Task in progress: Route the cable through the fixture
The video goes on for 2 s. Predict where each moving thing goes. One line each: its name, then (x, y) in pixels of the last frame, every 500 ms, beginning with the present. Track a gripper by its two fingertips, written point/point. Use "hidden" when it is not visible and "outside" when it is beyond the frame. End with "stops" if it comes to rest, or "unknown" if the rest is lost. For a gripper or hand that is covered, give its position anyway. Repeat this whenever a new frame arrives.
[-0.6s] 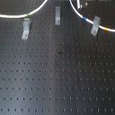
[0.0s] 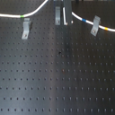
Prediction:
robot gripper: outside (55, 2)/(56, 1) (54, 5)/(56, 3) (54, 9)/(55, 6) (53, 11)/(54, 8)

